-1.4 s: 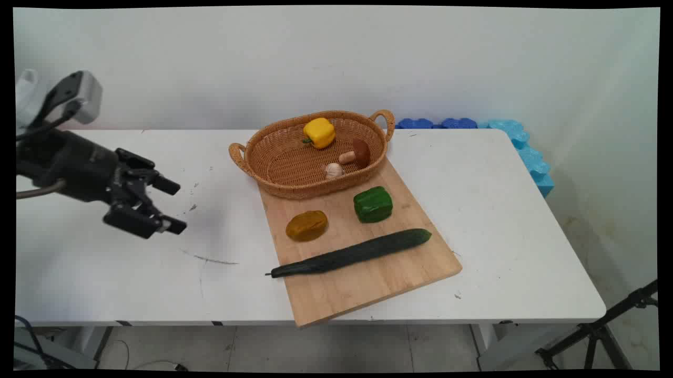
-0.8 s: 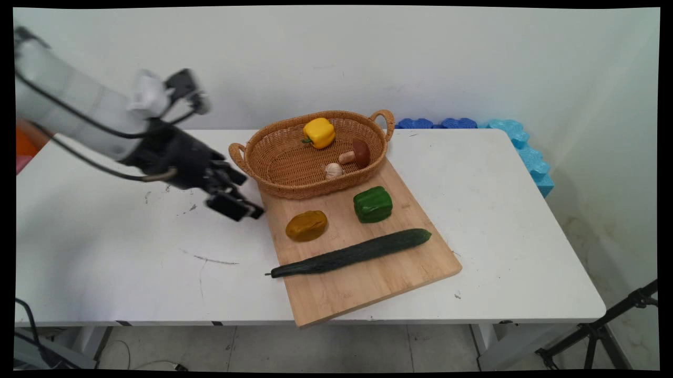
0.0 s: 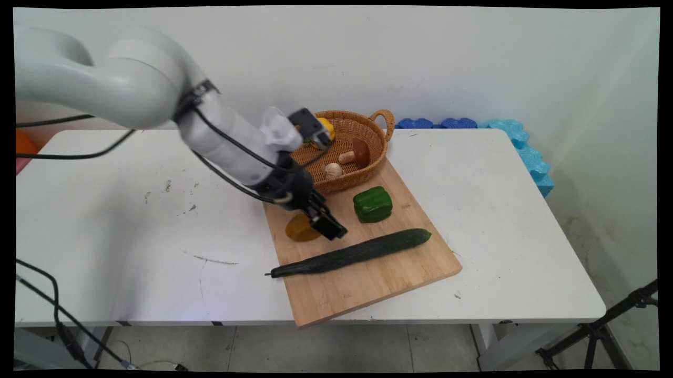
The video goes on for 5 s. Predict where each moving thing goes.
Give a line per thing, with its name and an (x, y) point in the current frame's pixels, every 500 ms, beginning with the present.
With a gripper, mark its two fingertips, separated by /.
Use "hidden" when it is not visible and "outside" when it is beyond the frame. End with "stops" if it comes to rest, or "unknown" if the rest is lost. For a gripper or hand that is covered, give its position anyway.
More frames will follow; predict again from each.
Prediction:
long dark green cucumber: (352, 253) (352, 253) (352, 253) (352, 253) (351, 251) (350, 249) (347, 248) (352, 235) (338, 208) (312, 168) (296, 151)
black robot gripper: (344, 233)/(330, 213) (366, 252)/(353, 229) (373, 265)/(357, 241) (371, 269)/(355, 242) (363, 265)/(351, 243) (355, 261)/(347, 245) (350, 258)/(343, 245) (354, 246)/(348, 232) (340, 213)/(333, 202) (317, 168)/(312, 158) (307, 152)/(301, 143)

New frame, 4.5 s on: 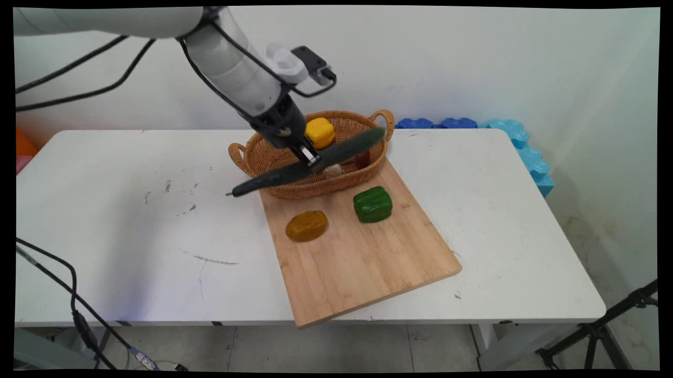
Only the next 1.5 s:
long dark green cucumber: (310, 165) (295, 150) (288, 147) (285, 148)
black robot gripper: (316, 165)/(310, 155) (307, 151)/(300, 142) (299, 147)/(292, 138) (296, 148)/(289, 140)

